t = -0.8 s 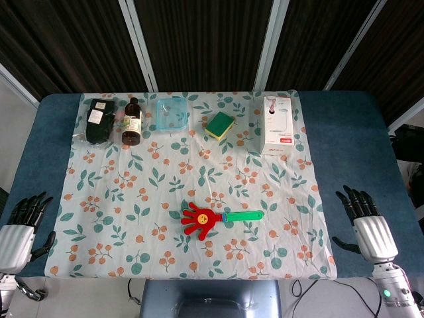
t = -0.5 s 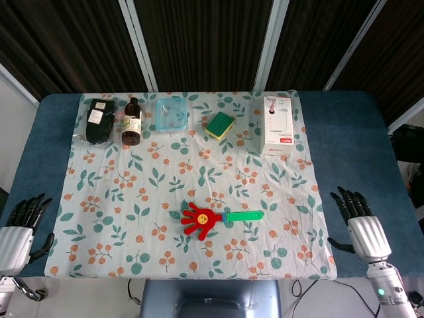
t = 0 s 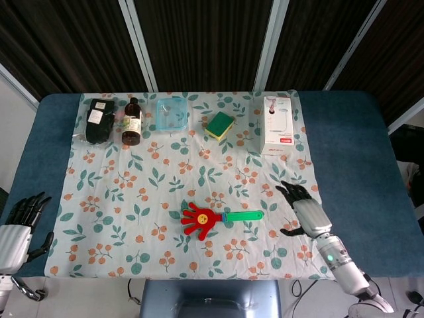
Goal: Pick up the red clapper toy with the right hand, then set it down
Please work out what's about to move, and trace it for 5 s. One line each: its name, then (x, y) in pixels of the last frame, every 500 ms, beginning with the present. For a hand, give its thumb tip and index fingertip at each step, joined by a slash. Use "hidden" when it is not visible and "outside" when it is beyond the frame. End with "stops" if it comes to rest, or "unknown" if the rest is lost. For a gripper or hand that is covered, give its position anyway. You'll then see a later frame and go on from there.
red hand-shaped clapper toy: (217, 219) (217, 219) (217, 219) (216, 220) (217, 222) (213, 219) (208, 211) (217, 201) (212, 215) (209, 215) (216, 207)
left robot hand: (52, 233)/(50, 197) (44, 235)/(41, 199) (44, 237)/(41, 201) (44, 238)/(42, 202) (45, 238)/(42, 203) (43, 238)/(40, 202) (42, 238)/(39, 202) (42, 238)/(38, 202) (42, 238)/(38, 202) (45, 238)/(42, 203) (46, 237)/(44, 202)
right robot hand: (280, 230)/(276, 186) (238, 224)/(231, 203) (231, 226)/(226, 211) (229, 225)/(226, 214) (229, 227)/(227, 216) (226, 222)/(224, 212) (222, 217)/(221, 206) (226, 213)/(226, 202) (225, 221)/(223, 210) (225, 220)/(223, 209) (229, 216)/(228, 204)

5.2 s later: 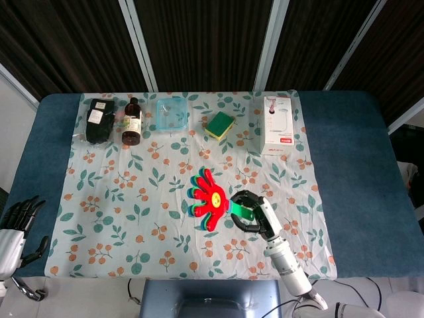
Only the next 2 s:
red hand-shaped clapper toy: (221, 203) (201, 240) (205, 221) (212, 217) (217, 213)
right robot hand: (232, 215)/(231, 202) (216, 240)/(213, 229) (220, 222)/(218, 211) (228, 220)/(224, 200) (235, 222)/(228, 187)

